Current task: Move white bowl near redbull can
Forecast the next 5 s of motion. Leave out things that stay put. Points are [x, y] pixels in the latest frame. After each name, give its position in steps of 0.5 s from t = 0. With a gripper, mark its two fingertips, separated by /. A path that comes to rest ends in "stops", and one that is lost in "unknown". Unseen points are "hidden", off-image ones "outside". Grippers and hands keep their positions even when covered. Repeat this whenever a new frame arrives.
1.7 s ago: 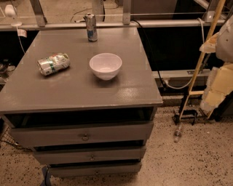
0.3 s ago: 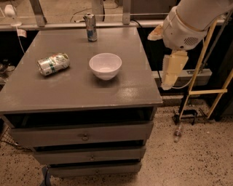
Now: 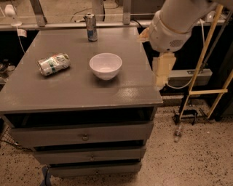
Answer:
white bowl: [106, 66] [106, 66] [106, 66] [106, 66] [106, 66] [106, 66] [106, 66] [106, 67] [107, 69] [118, 59] [122, 54]
robot gripper: [158, 89]/[138, 40] [145, 90]/[124, 46] [135, 90]/[113, 51] [127, 90]/[104, 53] [123, 91]/[99, 55] [119, 92]/[98, 56] [116, 90]/[102, 63] [112, 86]/[106, 71] [111, 81]/[109, 74] [122, 70]/[121, 63] [125, 66]/[124, 59]

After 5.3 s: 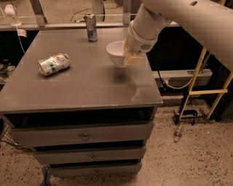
white bowl: [122, 54] [120, 44] [119, 36] [116, 34] [113, 33] [110, 35] [108, 37] stops
robot gripper: [125, 65]/[124, 59] [124, 55]/[123, 49] [123, 47]/[122, 42] [120, 45]/[119, 40] [117, 44]/[116, 39] [113, 45]/[112, 41] [111, 46]/[110, 42] [109, 47]/[108, 41] [109, 49]/[107, 38] [109, 50]/[106, 34] [110, 53]/[103, 28]

